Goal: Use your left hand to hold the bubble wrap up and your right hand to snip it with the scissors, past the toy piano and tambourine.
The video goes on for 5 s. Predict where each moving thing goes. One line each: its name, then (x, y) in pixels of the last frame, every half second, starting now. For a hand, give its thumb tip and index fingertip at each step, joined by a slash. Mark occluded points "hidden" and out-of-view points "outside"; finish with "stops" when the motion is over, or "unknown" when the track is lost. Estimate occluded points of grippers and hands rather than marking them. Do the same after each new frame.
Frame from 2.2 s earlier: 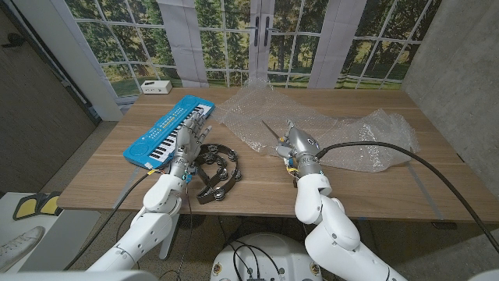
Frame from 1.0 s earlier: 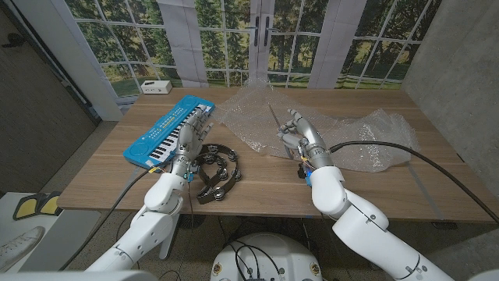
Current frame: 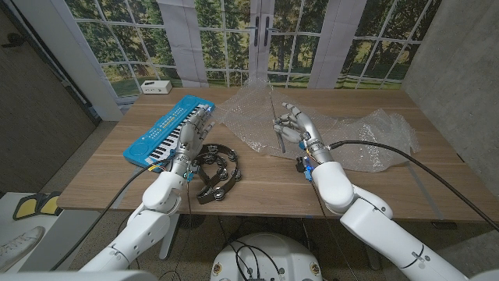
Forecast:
grey and yellow scissors: (278, 126) (276, 123) (276, 120) (275, 117) (275, 115) (274, 113) (273, 112) stops
left robot hand: (214, 123)/(207, 108) (214, 123)/(208, 108) (215, 121)/(211, 106) (215, 120)/(213, 105) (216, 119)/(215, 104) (224, 117)/(229, 108) (235, 119)/(237, 109) (241, 124)/(242, 112) (246, 128)/(246, 115) (250, 130)/(250, 118) (253, 131)/(253, 120)
right robot hand: (275, 127)/(283, 104) (274, 124)/(281, 101) (274, 121)/(282, 99) (274, 117)/(282, 96) (274, 114)/(282, 94) (273, 112)/(281, 91) (272, 111)/(281, 89) (271, 111)/(279, 89) (270, 111)/(277, 88) stops

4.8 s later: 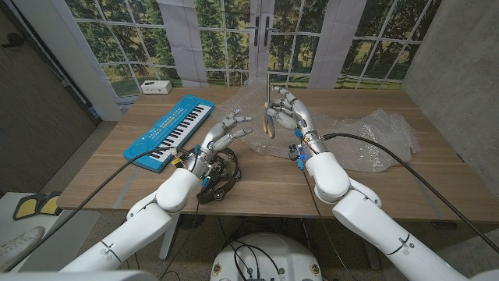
left robot hand: (252, 130)/(252, 119) (254, 131)/(254, 121) (257, 131)/(257, 122) (257, 131)/(258, 123) (257, 131)/(259, 124) stops
right robot hand: (267, 111)/(274, 88) (267, 111)/(274, 88) (267, 111)/(274, 88) (266, 112)/(273, 89) (265, 112)/(272, 89) (263, 112)/(271, 89) (262, 113)/(269, 90) (260, 114)/(267, 91) stops

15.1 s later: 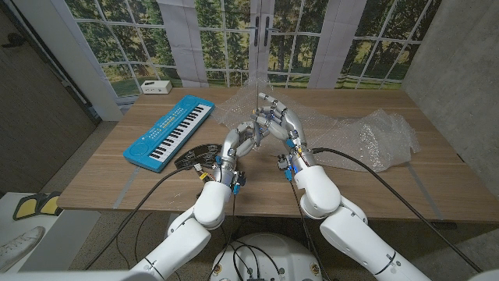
grey and yellow scissors: (257, 119) (257, 120) (257, 120) (257, 120) (257, 120) (260, 120) (258, 119) (253, 117) (245, 114) (235, 113) (228, 113)
left robot hand: (264, 133)/(255, 130) (264, 133)/(255, 130) (264, 133)/(255, 130) (265, 133)/(255, 129) (266, 132)/(255, 129) (265, 131)/(254, 129) (264, 129)/(253, 128) (260, 126)/(248, 128) (252, 122)/(243, 129) (243, 115)/(243, 127) (235, 110)/(243, 127)
right robot hand: (257, 119)/(260, 94) (257, 119)/(260, 95) (257, 119)/(260, 95) (258, 118)/(260, 97) (257, 108)/(264, 94) (264, 100)/(271, 95) (268, 104)/(276, 96) (275, 105)/(286, 97) (278, 105)/(289, 97) stops

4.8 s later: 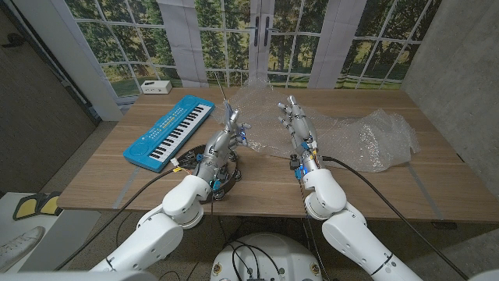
left robot hand: (237, 111)/(243, 126) (233, 108)/(242, 129) (228, 104)/(240, 131) (228, 103)/(240, 133) (234, 106)/(242, 136) (237, 108)/(243, 137) stops
right robot hand: (279, 105)/(291, 97) (279, 105)/(292, 97) (280, 106)/(293, 97) (280, 106)/(294, 98) (282, 107)/(295, 98) (283, 108)/(296, 99) (285, 108)/(296, 100) (285, 108)/(296, 99) (284, 109)/(295, 100) (285, 111)/(294, 104) (287, 113)/(294, 107)

